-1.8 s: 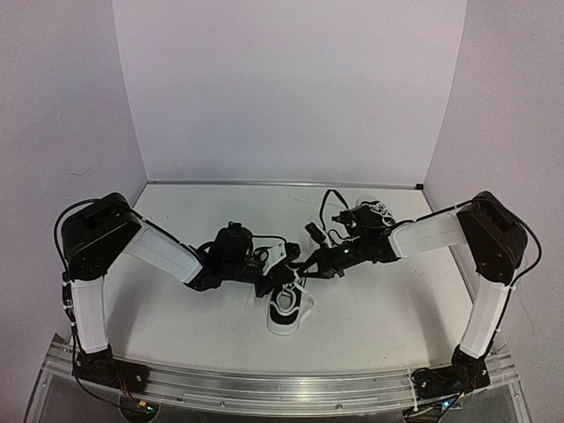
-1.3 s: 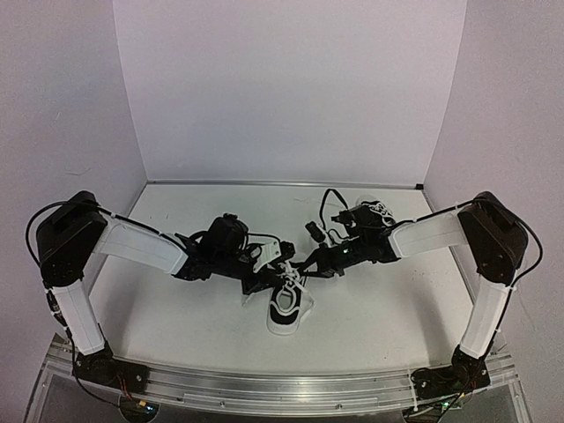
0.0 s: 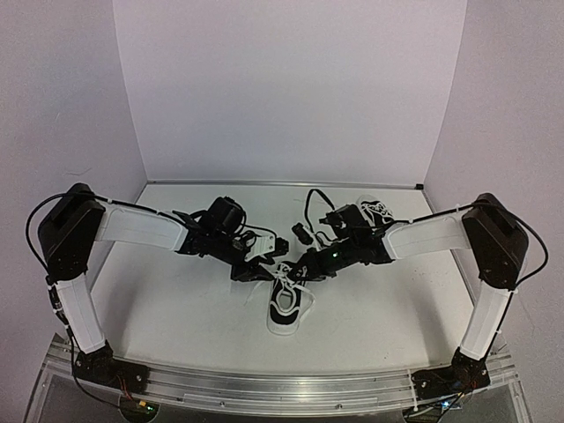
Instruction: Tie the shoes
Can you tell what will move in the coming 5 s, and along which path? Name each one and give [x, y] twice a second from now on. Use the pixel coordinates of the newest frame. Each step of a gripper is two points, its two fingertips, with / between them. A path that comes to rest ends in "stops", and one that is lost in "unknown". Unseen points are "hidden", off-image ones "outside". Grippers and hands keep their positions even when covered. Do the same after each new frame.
left gripper: [275, 278]/[273, 277] [274, 278]/[273, 276] [271, 278]/[269, 276] [266, 274]/[265, 272] [265, 270]/[264, 268] [272, 273]/[270, 271] [289, 286]/[288, 284] [302, 294]/[301, 292] [312, 303]/[310, 300] [311, 307]/[307, 300] [301, 293]/[298, 277]
right gripper: [289, 279]/[286, 274] [297, 274]/[289, 267] [306, 273]/[303, 268] [315, 277]/[315, 274] [318, 275]/[318, 273] [312, 265]/[312, 263] [295, 254]/[295, 252] [281, 258]/[281, 256] [276, 260]/[276, 257] [274, 255]/[273, 251] [284, 238]/[276, 232]

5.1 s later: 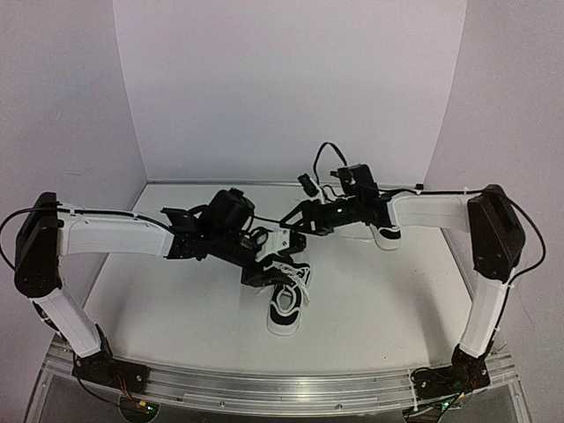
left gripper: [295, 283]/[293, 263] [276, 263]/[271, 248] [279, 278]/[278, 263] [281, 275]/[281, 257] [287, 274]/[289, 258] [288, 269]/[289, 262] [284, 268]/[284, 265] [284, 268]/[283, 265] [283, 267]/[282, 264] [278, 263]/[277, 261] [274, 259]/[273, 257]
right gripper: [291, 230]/[279, 223] [312, 286]/[311, 282] [303, 295]/[304, 291] [302, 294]/[303, 289] [302, 293]/[303, 289] [303, 291]/[305, 287] [305, 295]/[306, 291] [303, 298]/[303, 295] [303, 300]/[304, 296] [309, 301]/[310, 297] [314, 302]/[315, 298]

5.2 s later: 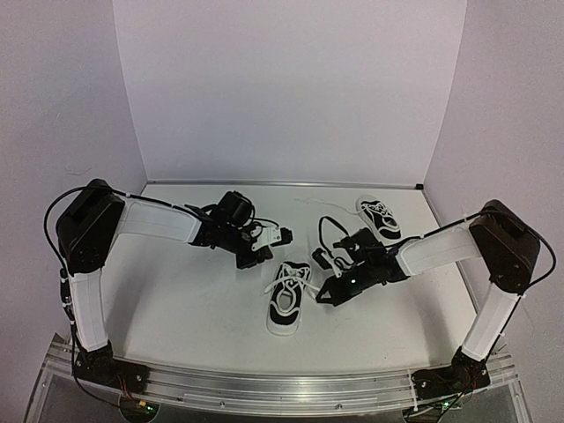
left gripper: [273, 258]/[271, 256] [268, 253]/[266, 249] [281, 265]/[279, 252] [293, 270]/[294, 262] [290, 267]/[290, 264] [279, 257]/[278, 255] [277, 259]/[276, 257] [275, 259]/[274, 257] [274, 258]/[273, 256] [269, 250]/[267, 247] [265, 243]/[260, 238]

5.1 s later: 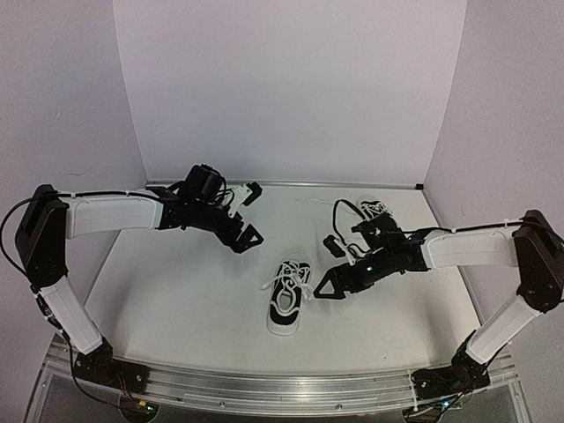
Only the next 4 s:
black sneaker with white laces: [288, 293] [288, 293] [288, 293] [290, 280] [289, 259] [285, 247] [282, 246] [273, 243] [265, 241]
left gripper: [264, 241]/[258, 235] [261, 256]/[256, 249] [263, 313]/[251, 294] [277, 312]/[262, 291] [282, 288]/[271, 274] [273, 267]/[267, 261] [270, 262]/[263, 256] [264, 254]/[255, 247] [258, 246]/[248, 239]
right gripper: [314, 297]/[314, 293] [303, 316]/[305, 310] [288, 326]/[293, 320] [290, 311]/[294, 303] [289, 286]/[292, 279] [292, 272]/[296, 264] [298, 267]/[300, 260] [287, 256]/[290, 250] [277, 246]/[279, 240]

